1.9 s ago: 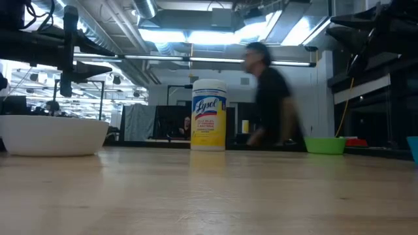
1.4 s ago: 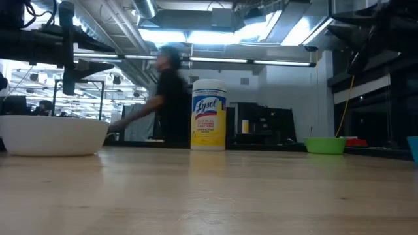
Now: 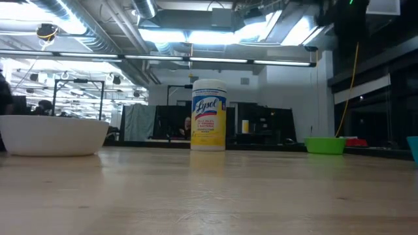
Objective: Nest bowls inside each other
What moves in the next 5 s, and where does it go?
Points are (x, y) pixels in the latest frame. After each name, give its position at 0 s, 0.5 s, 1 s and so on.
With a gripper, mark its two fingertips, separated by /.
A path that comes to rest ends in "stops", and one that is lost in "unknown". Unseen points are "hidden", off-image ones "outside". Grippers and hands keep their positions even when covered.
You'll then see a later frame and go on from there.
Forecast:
green bowl: (325, 146) (325, 146) (325, 146) (325, 146) (325, 146) (326, 146) (327, 146) (326, 141) (309, 112) hidden hidden
robot's right gripper: (339, 60)/(341, 61) (326, 115)/(327, 114) (312, 124)/(316, 124) (310, 126)/(314, 126) (316, 136)/(320, 136) (313, 142)/(317, 142) (319, 151)/(320, 151) (316, 144)/(316, 144) (301, 113)/(301, 113) (260, 25)/(260, 25) outside

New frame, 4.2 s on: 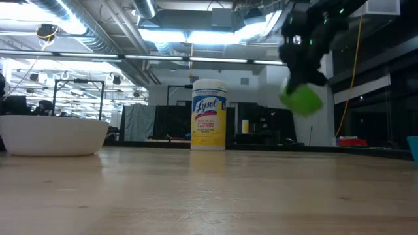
robot's right gripper: (284, 89)/(284, 89) outside outside outside outside outside outside outside outside outside outside

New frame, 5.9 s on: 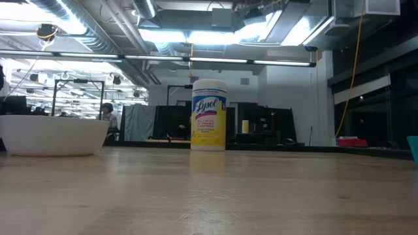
green bowl: hidden hidden hidden hidden (95, 25) (71, 60) (63, 94) (48, 112) (56, 130) hidden hidden
robot's left gripper: outside outside outside outside outside (64, 43)/(64, 43) (63, 79)/(63, 79) (51, 100)/(51, 100) (57, 118)/(57, 118) (68, 118)/(67, 119) (54, 76)/(54, 71)

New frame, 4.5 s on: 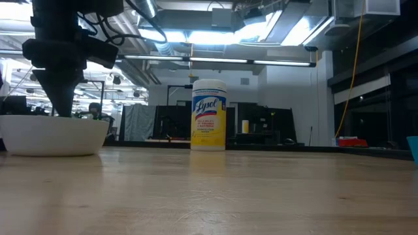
purple bowl: hidden hidden hidden hidden hidden hidden (21, 65) (60, 73) (67, 99) (67, 113) hidden
robot's left gripper: (68, 118)/(67, 119) (54, 76)/(54, 71) outside outside outside outside (27, 66)/(27, 66) (47, 76)/(47, 76) (52, 95)/(52, 95) (54, 105)/(54, 105) (72, 102)/(78, 101)

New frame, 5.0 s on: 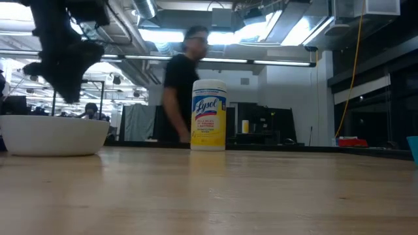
teal bowl: (415, 149) (415, 149) (415, 149) (415, 149) (414, 140) (411, 145) (408, 151) (361, 109) (243, 3) hidden hidden
robot's left gripper: (72, 102)/(78, 101) (160, 16)/(161, 4) outside outside outside outside outside outside outside outside outside
robot's right gripper: outside outside outside outside outside outside outside (399, 140)/(400, 140) outside outside outside

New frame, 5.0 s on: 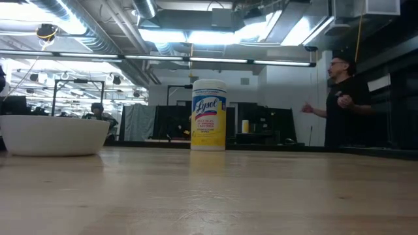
teal bowl: hidden hidden hidden (221, 20) (208, 6) hidden hidden hidden hidden hidden (177, 10)
robot's left gripper: outside outside outside outside outside outside outside outside outside outside (138, 11)/(138, 11)

